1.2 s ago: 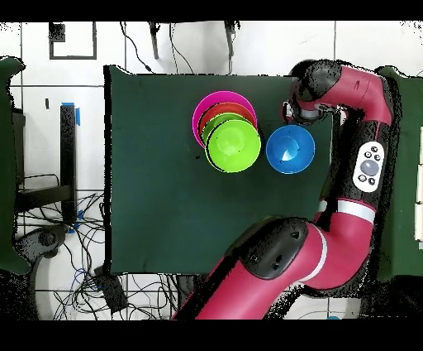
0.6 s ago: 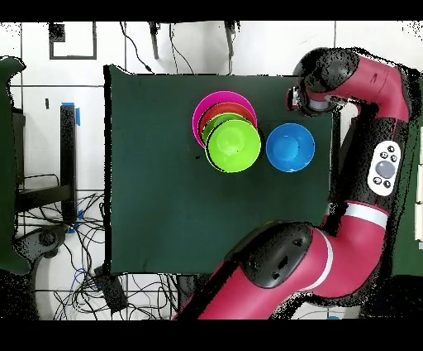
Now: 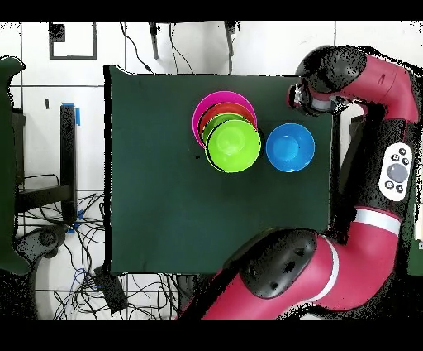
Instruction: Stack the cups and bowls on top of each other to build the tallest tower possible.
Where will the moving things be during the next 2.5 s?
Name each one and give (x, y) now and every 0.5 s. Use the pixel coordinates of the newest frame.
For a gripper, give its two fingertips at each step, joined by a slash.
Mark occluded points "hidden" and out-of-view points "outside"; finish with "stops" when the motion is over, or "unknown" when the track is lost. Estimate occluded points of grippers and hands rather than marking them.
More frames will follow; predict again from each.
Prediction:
gripper: (294, 107)/(308, 108) (298, 115)/(311, 120) (298, 120)/(309, 127) (298, 117)/(309, 125) (296, 113)/(306, 122) (293, 114)/(303, 123)

